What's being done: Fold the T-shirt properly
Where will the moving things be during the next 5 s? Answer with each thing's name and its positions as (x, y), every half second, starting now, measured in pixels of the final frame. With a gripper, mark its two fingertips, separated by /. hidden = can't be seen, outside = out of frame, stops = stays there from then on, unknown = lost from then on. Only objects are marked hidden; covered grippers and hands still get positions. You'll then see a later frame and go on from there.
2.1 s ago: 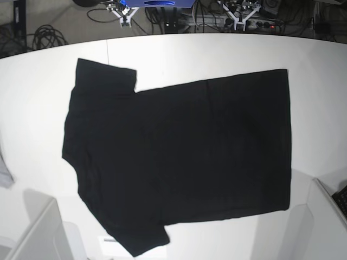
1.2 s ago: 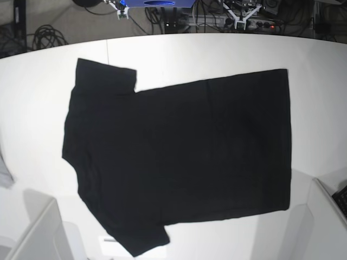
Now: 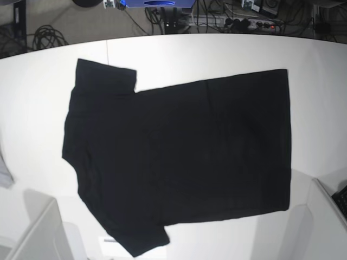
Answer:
black T-shirt: (177, 152) (177, 152) (177, 152) (177, 152) (177, 152) (177, 152) (177, 152) (177, 152) (177, 151) (177, 150) (180, 142)
robot's left gripper: outside outside (291, 13)/(291, 13) (290, 38)/(287, 38) (304, 50)/(289, 51) (309, 56)/(296, 60) (307, 65)/(296, 71) (299, 69)/(289, 77) (290, 76)/(281, 84) (284, 79)/(283, 79) (291, 75)/(291, 75)
robot's right gripper: outside outside (74, 16)/(74, 16) (62, 63)/(62, 63) (79, 93)/(67, 86) (75, 90)/(65, 81) (90, 84)/(79, 78) (84, 79)/(84, 79) (84, 79)/(84, 79) (84, 79)/(84, 79) (87, 66)/(86, 66)

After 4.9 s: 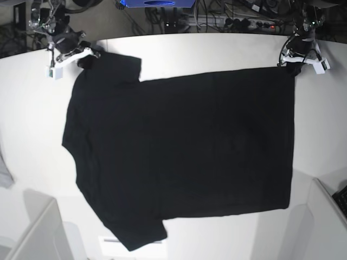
black T-shirt: (179, 144) (184, 133) (187, 130) (187, 133) (188, 138) (188, 145) (186, 150) stops
robot's left gripper: (292, 77)/(291, 77) (306, 67)/(306, 67) (301, 78)/(300, 78) (302, 84)/(301, 85) (299, 88)/(299, 88) (307, 93)/(307, 93) (308, 106)/(307, 107) (306, 109)/(306, 110) (305, 112)/(304, 113) (319, 110)/(310, 128) (317, 77)/(310, 93)
robot's right gripper: (86, 71)/(86, 70) (92, 53)/(92, 53) (101, 71)/(101, 70) (104, 99)/(103, 99) (106, 118)/(105, 118) (101, 134)/(100, 134) (101, 145)/(101, 145) (110, 151)/(109, 151) (107, 149)/(106, 149) (76, 152)/(69, 144) (73, 109)/(65, 98)

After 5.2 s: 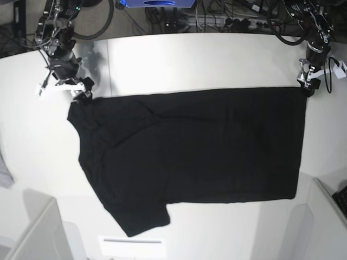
black T-shirt: (186, 150) (186, 150) (186, 150) (187, 148) (188, 142) (188, 123) (188, 112) (188, 110) stops
robot's left gripper: (313, 80)/(307, 97) (312, 85)/(306, 102) (313, 88)/(307, 105) (302, 95)/(302, 96) (307, 90)/(307, 91) (309, 71)/(309, 72) (310, 64)/(310, 65) (310, 61)/(310, 61) (310, 58)/(309, 58) (325, 48)/(313, 65) outside/(342, 85)
robot's right gripper: (82, 106)/(74, 96) (86, 111)/(79, 100) (80, 115)/(73, 104) (81, 110)/(80, 109) (75, 99)/(74, 98) (74, 78)/(73, 78) (74, 62)/(73, 61) (74, 61)/(73, 60) (74, 60)/(73, 60) (64, 63)/(56, 54) (66, 109)/(57, 101)

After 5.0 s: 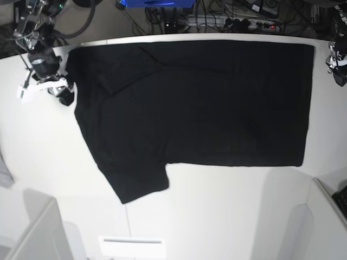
robot's left gripper: outside/(342, 85) outside outside outside outside outside outside/(339, 123) (332, 145)/(317, 158) (319, 162)/(301, 171) (304, 163)/(285, 169) (316, 164)/(299, 175)
robot's right gripper: (66, 109)/(57, 101) (77, 172)/(68, 162) (97, 196)/(84, 190) (108, 185)/(94, 181) (113, 183)/(99, 180) (107, 181)/(107, 181) (108, 181)/(107, 181) (107, 181)/(107, 181) (103, 181)/(103, 181) stops

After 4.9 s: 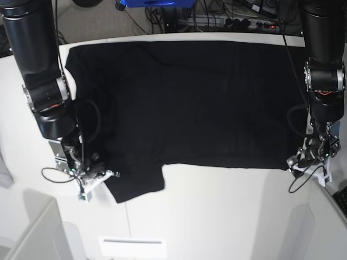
black T-shirt: (187, 108) (187, 108) (187, 108) (187, 108) (187, 108) (188, 107) (188, 104) (186, 99) (185, 93) (185, 89) (186, 84)
robot's left gripper: (309, 163)/(292, 174) (315, 162)/(297, 170) (305, 164)/(286, 170) (301, 164)/(289, 168) (290, 165)/(289, 165) (300, 159)/(300, 159) (295, 150)/(294, 150) (300, 141)/(300, 141) (296, 131)/(295, 131) (304, 119)/(303, 119) (310, 117)/(309, 117)
robot's right gripper: (103, 181)/(102, 181) (103, 181)/(102, 181) (103, 181)/(103, 180) (103, 180)/(103, 180) (106, 177)/(106, 177) (100, 176)/(99, 176) (93, 168)/(92, 168) (92, 154)/(91, 153) (84, 148)/(83, 148) (86, 140)/(85, 140) (79, 133)/(78, 133)

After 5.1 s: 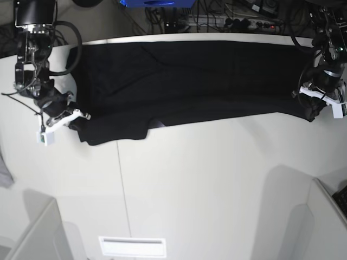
black T-shirt: (187, 83) (189, 81) (189, 78) (189, 76) (192, 74) (195, 72) (195, 72) (195, 72) (193, 77) (191, 84) (191, 84)
robot's left gripper: (308, 117)/(307, 118) (318, 115)/(317, 115) (317, 107)/(316, 107) (324, 99)/(323, 99) (327, 85)/(326, 85) (319, 82)/(318, 82) (322, 80)/(316, 81) (339, 79)/(322, 81) (311, 69)/(311, 69) (306, 93)/(306, 93) (311, 94)/(311, 94)
robot's right gripper: (79, 132)/(78, 132) (75, 126)/(75, 125) (79, 117)/(79, 117) (75, 104)/(75, 104) (79, 91)/(79, 91) (91, 83)/(90, 82) (90, 82)/(89, 82) (96, 91)/(94, 91) (96, 111)/(96, 111) (87, 124)/(87, 124) (78, 128)/(78, 128)

